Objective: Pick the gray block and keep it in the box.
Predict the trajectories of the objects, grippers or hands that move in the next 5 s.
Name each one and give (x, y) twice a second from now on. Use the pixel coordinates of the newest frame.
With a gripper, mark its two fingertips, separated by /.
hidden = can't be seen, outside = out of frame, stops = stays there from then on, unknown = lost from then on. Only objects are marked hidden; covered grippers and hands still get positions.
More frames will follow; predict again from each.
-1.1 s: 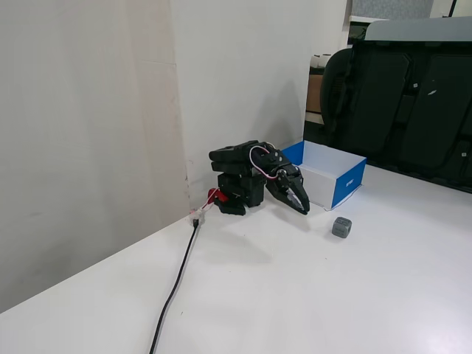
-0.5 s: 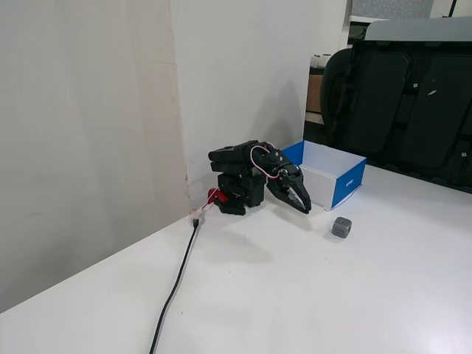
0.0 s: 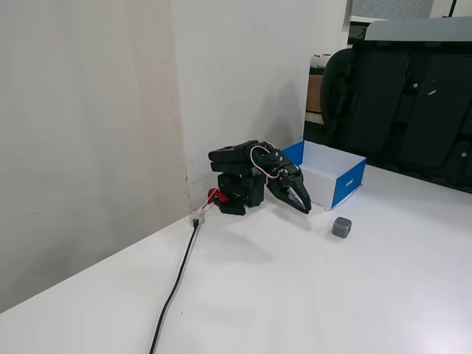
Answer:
gray block: (341, 227) (341, 227) (341, 227) (341, 227) (341, 227) (339, 226) (343, 206) (348, 174) (335, 150) (325, 146) hidden
black robot gripper: (308, 214)/(310, 209) (316, 184)/(319, 179) (325, 186)/(341, 175) (324, 203)/(350, 196) (324, 218)/(353, 217) (329, 226)/(353, 228) (335, 212)/(354, 212) (341, 183)/(360, 179) (330, 160)/(342, 152) (323, 155)/(332, 147) (325, 151)/(334, 145)

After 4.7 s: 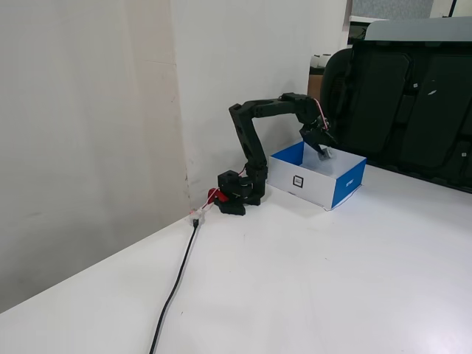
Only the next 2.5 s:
black robot gripper: (322, 155)/(338, 145) (327, 148)/(331, 145) (336, 153)/(339, 150) (333, 163)/(336, 159) (318, 186)/(321, 181) (315, 206)/(318, 201)

